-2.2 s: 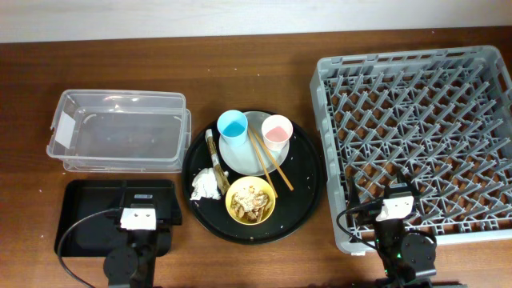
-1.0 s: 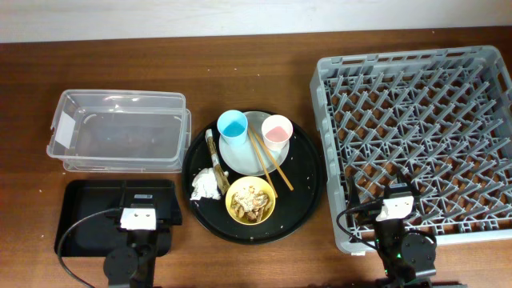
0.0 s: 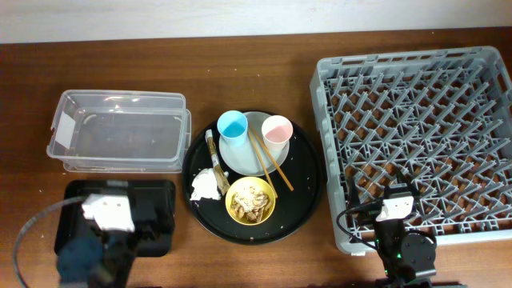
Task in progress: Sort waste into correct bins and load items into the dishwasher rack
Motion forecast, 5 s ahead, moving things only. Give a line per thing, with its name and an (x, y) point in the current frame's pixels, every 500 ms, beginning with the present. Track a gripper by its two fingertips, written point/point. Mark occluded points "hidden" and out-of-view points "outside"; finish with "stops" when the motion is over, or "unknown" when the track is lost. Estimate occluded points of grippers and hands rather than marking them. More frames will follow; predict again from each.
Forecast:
gold wrapper: (217, 162) (217, 162) (217, 162) (208, 161) (164, 151) (119, 142) (121, 140) (129, 139) stops
robot's left gripper: (117, 184)/(167, 187) (156, 181)/(161, 180) (186, 172)/(196, 171) (211, 158)/(223, 155) (206, 132)/(206, 132) (104, 128)/(104, 128) (104, 137)/(114, 127) (173, 168)/(193, 165) (198, 182)/(219, 184) (193, 174)/(214, 174) (204, 178)/(205, 178)

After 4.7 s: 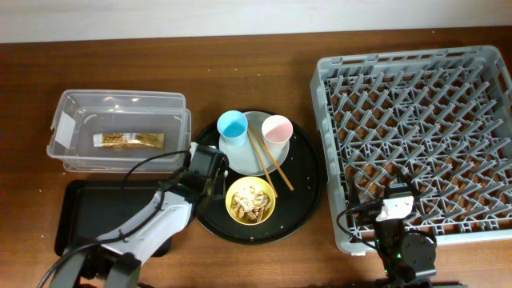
yellow bowl: (250, 201) (250, 201) (250, 201) (250, 201) (250, 201) (250, 201) (250, 201) (250, 201) (236, 194) stops
food scraps: (250, 204) (250, 204) (250, 204) (250, 204) (250, 204) (250, 204) (250, 204) hidden hidden (236, 197) (236, 197)
robot's left gripper: (196, 178)/(217, 179) (201, 156)/(201, 156) (111, 108)/(111, 108) (120, 131)/(150, 115) (113, 138)/(141, 125) (213, 162)/(214, 162) (254, 188)/(261, 190) (275, 207)/(287, 212) (260, 203)/(272, 208) (255, 196)/(267, 201) (257, 200)/(262, 202)

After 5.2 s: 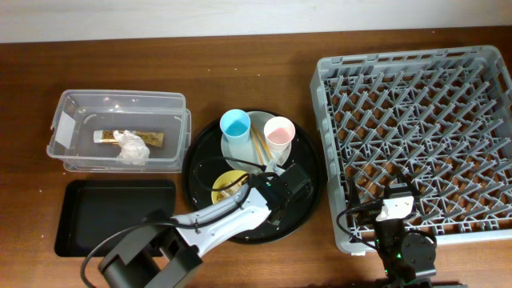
yellow bowl: (236, 194) (217, 175) (129, 178) (111, 188) (116, 188) (126, 186) (110, 204) (114, 203) (145, 213) stops
food scraps: (236, 197) hidden (122, 183) (110, 192) (112, 191) (118, 186) (108, 229) stops
robot's left gripper: (256, 202)/(260, 204) (251, 198)/(251, 198) (152, 168)/(152, 168) (126, 165)/(126, 165) (136, 177)/(136, 177) (133, 172)/(133, 172) (108, 194)/(108, 194) (108, 193)/(108, 193) (104, 191)/(104, 191) (111, 176)/(120, 166) (133, 200)/(149, 190)

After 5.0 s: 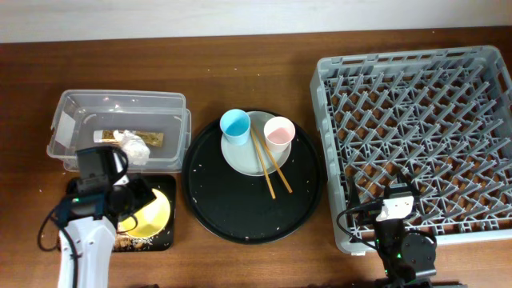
yellow bowl: (145, 213) (145, 214) (142, 218) (144, 199) (145, 180) (141, 165) (117, 164) (111, 168) (177, 186) (242, 204) (242, 204)
robot's left gripper: (133, 200)/(149, 190) (158, 207)/(169, 199) (161, 208)/(163, 207) (151, 175)/(151, 175) (142, 166)/(142, 166) (156, 157)/(156, 157) (152, 145)/(152, 145) (87, 168)/(87, 168) (220, 180)/(220, 180) (194, 189)/(232, 192) (94, 185)/(144, 169)

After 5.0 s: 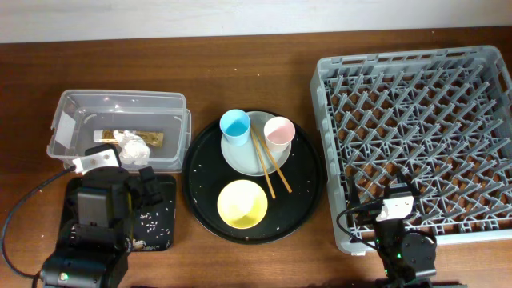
yellow bowl: (242, 204) (242, 204) (242, 204) (242, 205) (245, 204) (260, 188) (274, 174) (456, 70) (402, 72) (362, 67) (389, 74)
robot's left gripper: (94, 185)/(144, 169) (94, 185)/(144, 169) (124, 177)/(170, 165) (214, 210)/(232, 207) (219, 204)/(219, 204) (232, 193)/(232, 193) (209, 193)/(250, 191) (203, 190)/(244, 188) stops
robot's right gripper: (352, 177)/(394, 171) (352, 177)/(395, 171) (355, 192)/(400, 173) (351, 209)/(393, 192) (349, 205)/(383, 198) (287, 182)/(302, 175) (298, 160)/(298, 160) (467, 73)/(467, 73) (410, 89)/(413, 88) (371, 73)/(386, 71) (386, 72)/(386, 72)

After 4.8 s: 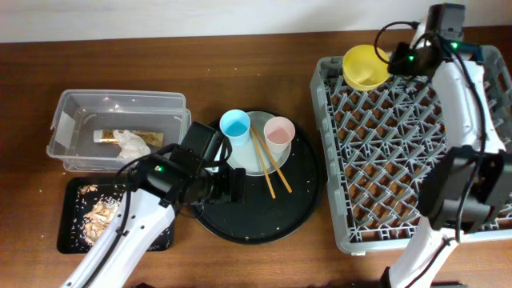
yellow bowl: (366, 68) (425, 82) (424, 102) (408, 109) (394, 114) (394, 114) (394, 114) (394, 114) (394, 114) (394, 114) hidden
blue cup: (235, 126) (235, 126) (235, 126) (235, 126) (235, 126) (235, 126) (238, 123) (268, 126) (280, 120) (281, 115) (311, 124)
robot's left gripper: (203, 190)/(244, 188) (203, 190)/(244, 188) (203, 189)/(244, 188) (203, 190)/(244, 188) (204, 190)/(244, 188) (207, 132)/(226, 125) (220, 119)/(220, 119) (251, 119)/(251, 119) (268, 124)/(268, 124) (269, 115)/(269, 115) (232, 140)/(245, 135)
robot's right gripper: (390, 63)/(402, 67) (459, 75)/(460, 75) (427, 86)/(427, 86) (370, 105)/(395, 85) (306, 113)/(338, 111) (307, 116)/(340, 114) (307, 116)/(340, 114) (302, 139)/(313, 134) (290, 142)/(292, 135) (289, 129)/(287, 123) (339, 108)/(350, 108)

